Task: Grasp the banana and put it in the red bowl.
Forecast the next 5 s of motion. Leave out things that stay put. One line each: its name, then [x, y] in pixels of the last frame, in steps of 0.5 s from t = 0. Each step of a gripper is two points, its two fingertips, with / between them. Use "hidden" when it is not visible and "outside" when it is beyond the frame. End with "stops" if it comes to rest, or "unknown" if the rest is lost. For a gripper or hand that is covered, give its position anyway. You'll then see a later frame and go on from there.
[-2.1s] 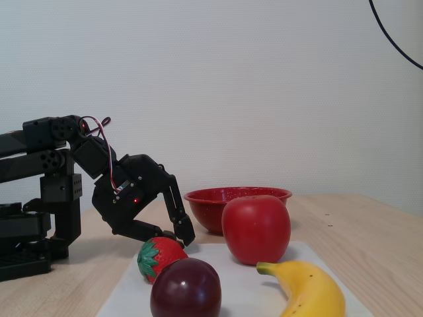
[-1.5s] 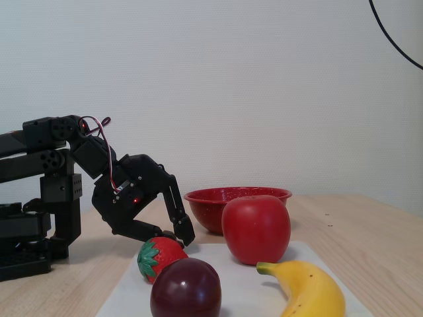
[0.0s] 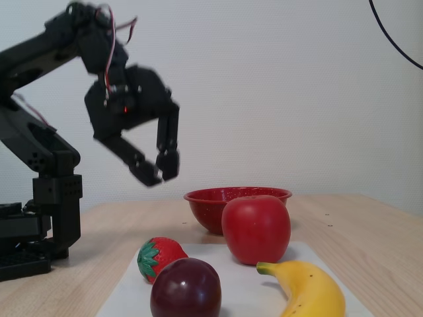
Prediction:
yellow banana: [311, 295] [311, 295] [311, 295] [311, 295] [311, 295] [311, 295] [311, 295] [310, 295] [306, 295] [297, 295] [286, 294]
dark purple plum: [186, 292] [186, 292] [186, 292] [186, 292] [186, 292] [177, 293] [169, 293] stops
black robot gripper: [157, 184]/[167, 179] [172, 202]/[214, 189] [187, 220]/[262, 199] [202, 238]/[309, 209] [224, 258]/[335, 225] [233, 285]/[344, 258] [241, 311]/[349, 290] [255, 316]/[356, 300] [268, 316]/[348, 306] [269, 316]/[338, 307] [258, 310]/[325, 308]

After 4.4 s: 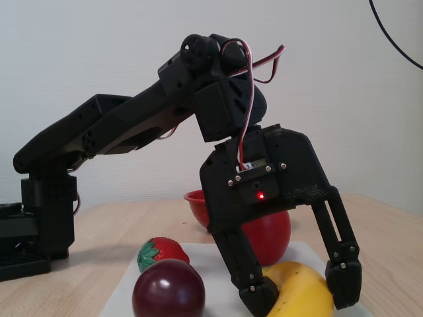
yellow banana: [299, 295] [288, 295] [279, 292] [277, 290] [285, 279] [264, 223] [238, 147] [211, 65] [198, 87] [215, 133] [224, 167]
black robot gripper: [271, 316]/[340, 307] [260, 312]/[327, 308] [253, 303]/[317, 304] [255, 296]/[318, 298] [266, 281]/[330, 281] [250, 215]/[321, 209] [230, 149]/[283, 130] [209, 83]/[238, 51] [193, 102]/[216, 75] [208, 144]/[229, 124] [215, 175]/[236, 157]

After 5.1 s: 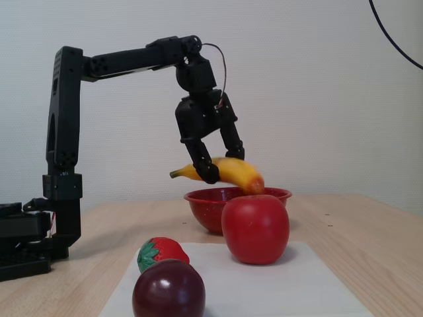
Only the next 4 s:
yellow banana: [225, 172] [271, 185] stops
black robot gripper: [215, 181]/[237, 163] [216, 173]/[233, 162] [207, 148]/[215, 145] [194, 142]/[202, 137] [200, 185]/[208, 176] [208, 218]/[215, 207] [193, 239]/[199, 232] [182, 248]/[188, 244] [182, 248]/[188, 244]

